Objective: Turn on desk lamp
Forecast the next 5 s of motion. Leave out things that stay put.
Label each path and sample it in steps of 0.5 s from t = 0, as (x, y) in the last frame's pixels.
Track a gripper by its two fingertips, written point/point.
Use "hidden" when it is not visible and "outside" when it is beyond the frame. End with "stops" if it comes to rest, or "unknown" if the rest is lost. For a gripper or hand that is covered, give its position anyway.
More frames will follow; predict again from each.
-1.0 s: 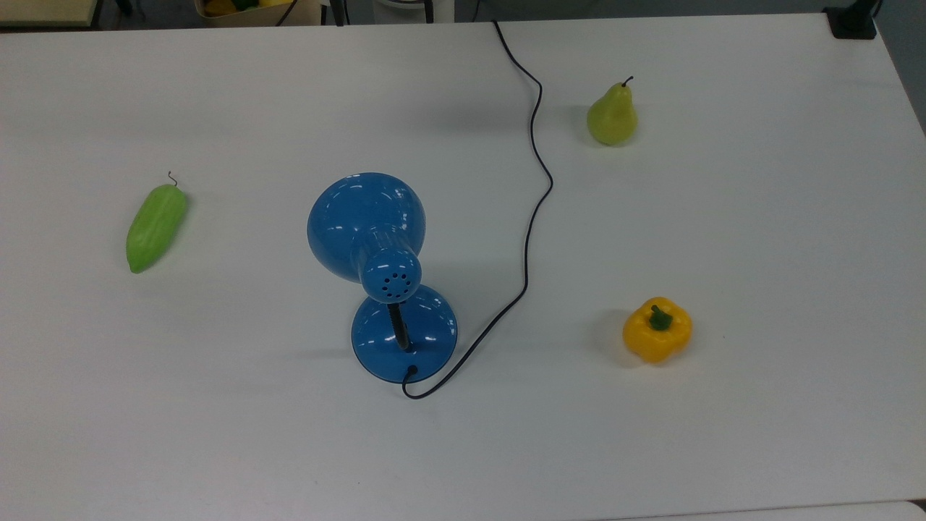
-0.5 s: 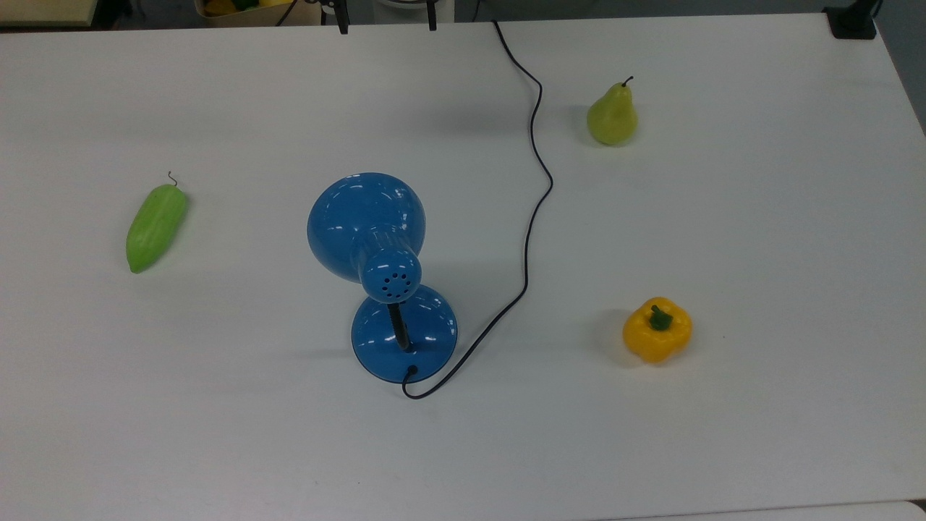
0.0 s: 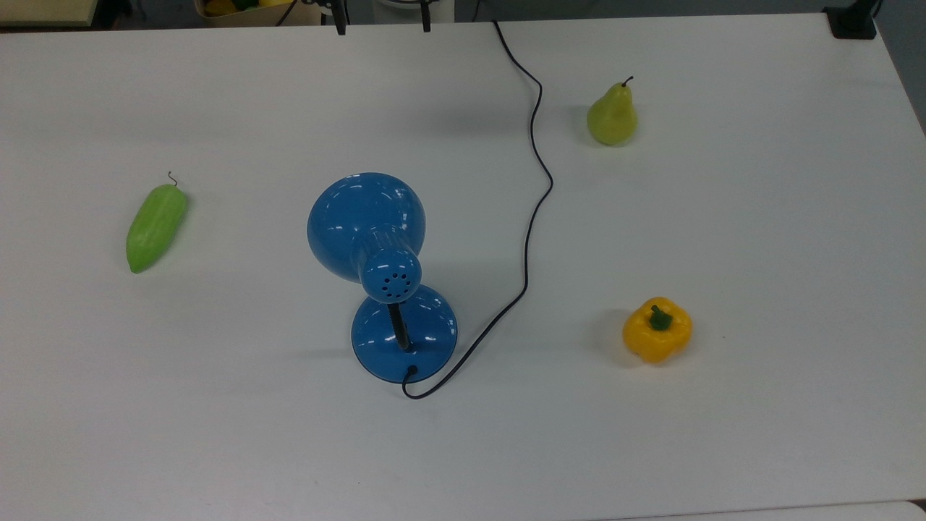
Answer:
black robot gripper: (342, 33)/(427, 29) (376, 48)/(402, 46) (385, 54)/(394, 54) (390, 109)/(397, 109) (396, 183)/(403, 183) (400, 244)/(407, 244) (401, 277)/(408, 277) (400, 291)/(407, 291) (398, 296)/(405, 296) stops

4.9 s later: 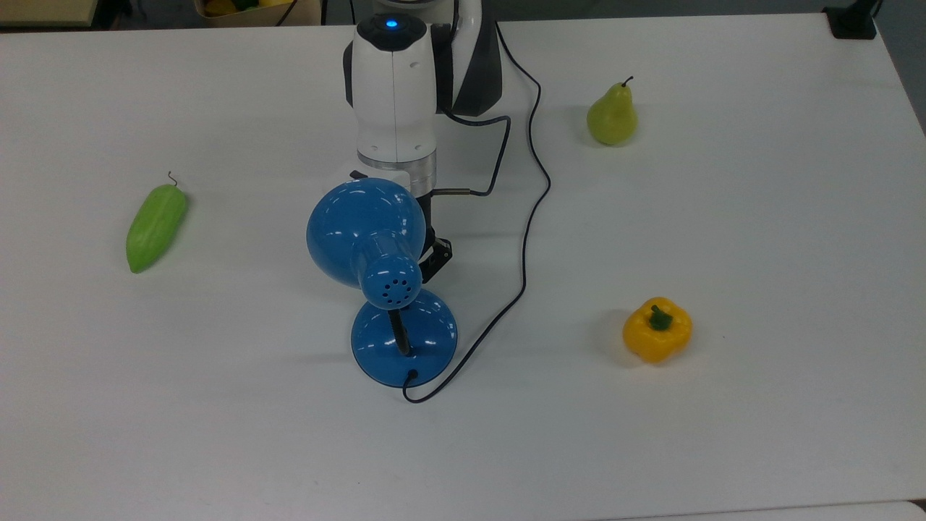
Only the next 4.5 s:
black robot gripper: (396, 300)/(404, 300) (398, 301)/(405, 301) (398, 301)/(405, 301) (392, 302)/(399, 302) (384, 287)/(391, 287) (382, 213)/(391, 213) (375, 74)/(422, 74) outside outside outside

